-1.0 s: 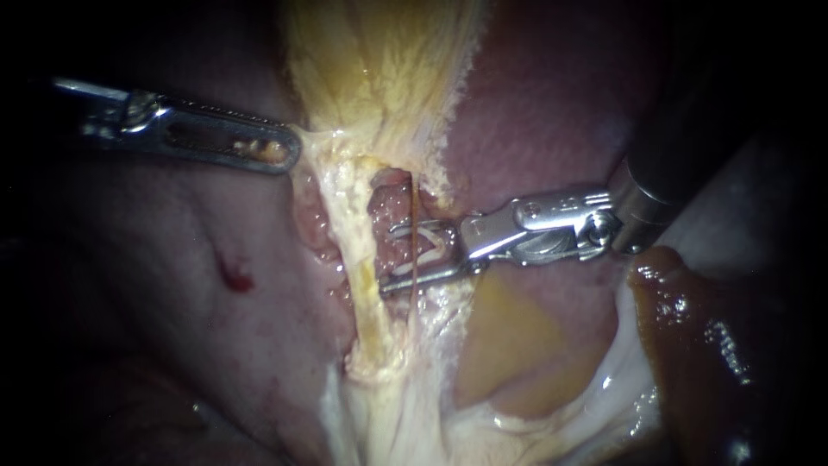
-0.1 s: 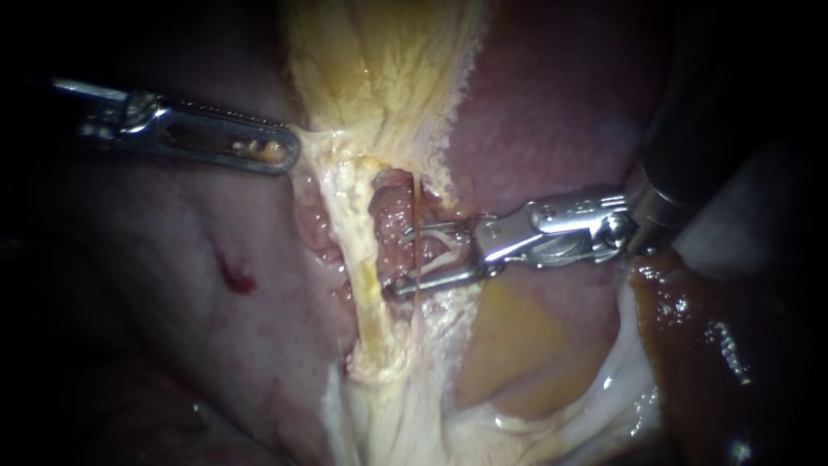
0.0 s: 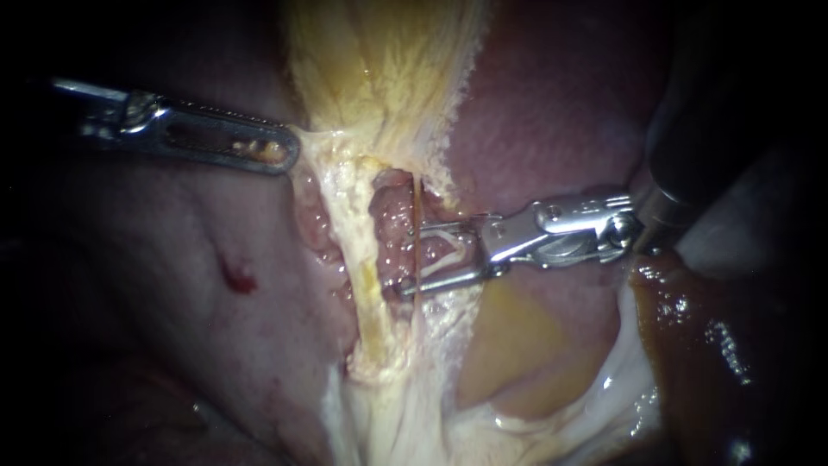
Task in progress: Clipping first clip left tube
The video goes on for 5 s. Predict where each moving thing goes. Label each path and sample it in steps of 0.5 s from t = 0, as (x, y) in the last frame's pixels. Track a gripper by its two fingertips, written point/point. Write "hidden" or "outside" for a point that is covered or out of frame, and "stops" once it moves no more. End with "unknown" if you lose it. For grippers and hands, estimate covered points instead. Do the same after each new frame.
white surgical clip: (441, 252) (472, 253) (488, 259) (469, 282) (460, 293) (458, 292) (450, 291) (442, 290) (422, 296) (388, 313) (366, 337)
right gripper: (408, 233)/(397, 291) (437, 232)/(432, 293) (448, 238)/(451, 302) (430, 258)/(430, 328) (422, 268)/(420, 340) (419, 265)/(417, 339) (409, 264)/(408, 338) (399, 263)/(400, 337) (381, 268)/(380, 343) (350, 285)/(346, 361) (318, 310)/(328, 386)

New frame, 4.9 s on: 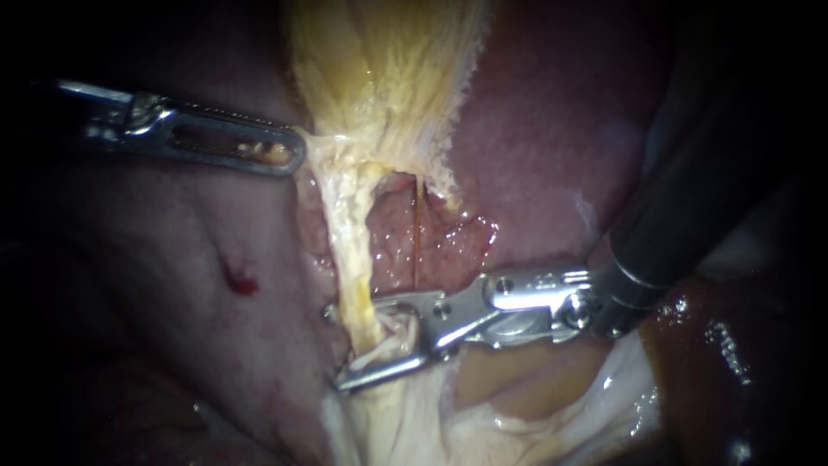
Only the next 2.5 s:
white surgical clip: (373, 338) (340, 334) (347, 346) (344, 358) stops
thick whitish tube (cystic duct): (353, 267) (344, 269) (346, 275) (342, 281) (346, 283) (349, 284)
right gripper: (325, 311)/(335, 387) (290, 309)/(298, 382) (295, 321)/(307, 397) (291, 334)/(304, 407) (292, 343)/(302, 392) (292, 351)/(300, 377)

